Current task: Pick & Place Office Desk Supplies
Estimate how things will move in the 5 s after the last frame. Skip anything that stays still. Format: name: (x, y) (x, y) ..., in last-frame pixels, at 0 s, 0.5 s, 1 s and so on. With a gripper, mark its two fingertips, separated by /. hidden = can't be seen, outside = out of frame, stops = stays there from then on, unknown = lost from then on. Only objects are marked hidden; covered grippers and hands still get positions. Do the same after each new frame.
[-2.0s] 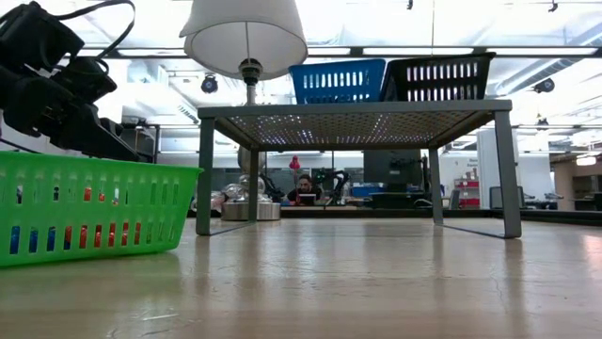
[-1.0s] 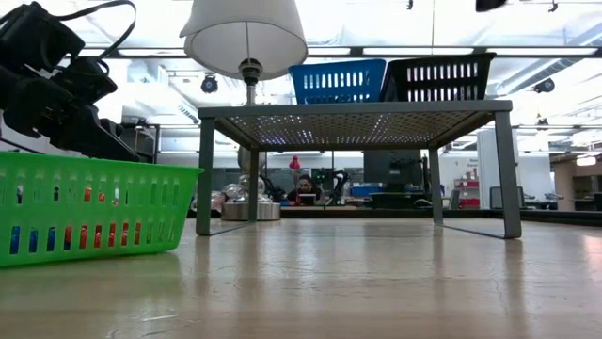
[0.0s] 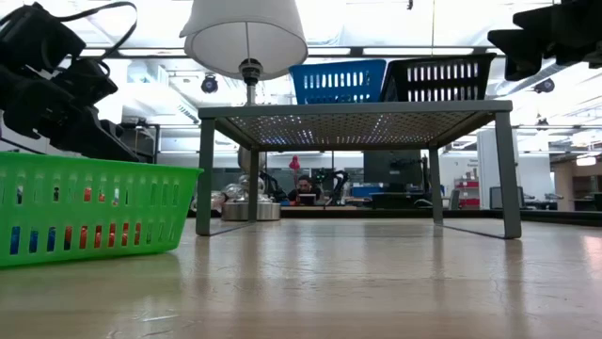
left gripper: (139, 161)/(133, 165) (139, 161)/(133, 165) (139, 161)/(133, 165) (139, 161)/(133, 165) (139, 161)/(133, 165) (139, 161)/(133, 165) (148, 134)/(134, 144) (163, 90)/(137, 109) (195, 84)/(161, 101) (212, 54)/(174, 77) (187, 41)/(148, 77)
right gripper: (489, 37)/(507, 76) (488, 50)/(503, 85) (488, 61)/(500, 91) (493, 61)/(500, 88) stops

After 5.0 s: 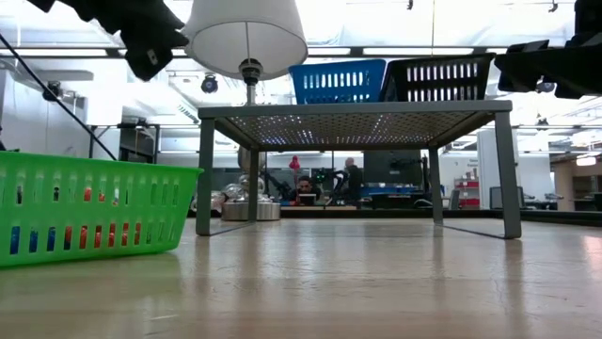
green plastic basket: (83, 207) (83, 207) (83, 207) (83, 207) (83, 207) (83, 207) (83, 207) (83, 207) (81, 206) (80, 204) (77, 188)
left gripper: (187, 41)/(148, 77) (164, 55)/(122, 81) (140, 68)/(88, 87) (120, 82)/(38, 97) outside outside outside outside outside outside outside

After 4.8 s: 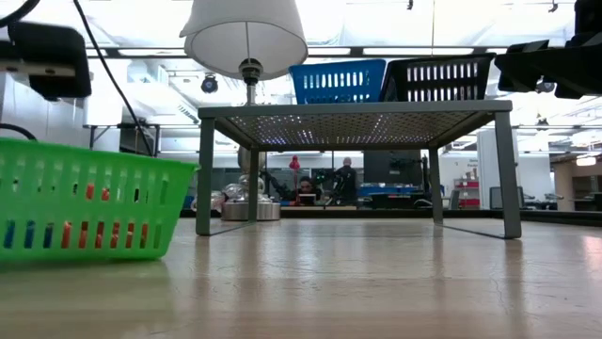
green plastic basket: (79, 203) (73, 165) (71, 127) (113, 89) (155, 52) (198, 14) (221, 40) (240, 63) (246, 75) (252, 87) (256, 91)
left gripper: outside outside outside outside outside (147, 12)/(151, 8) (182, 34)/(186, 30) (213, 55)/(217, 51) (224, 73)/(227, 68) (235, 90)/(238, 85) (243, 96)/(245, 92)

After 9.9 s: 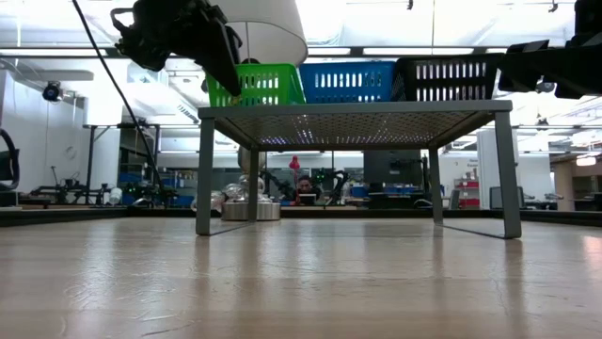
left gripper: (236, 96)/(244, 92) (242, 81)/(253, 81) (248, 66)/(262, 71) outside outside outside outside outside (45, 52)/(117, 51) (56, 72)/(116, 73) (102, 52)/(118, 87)

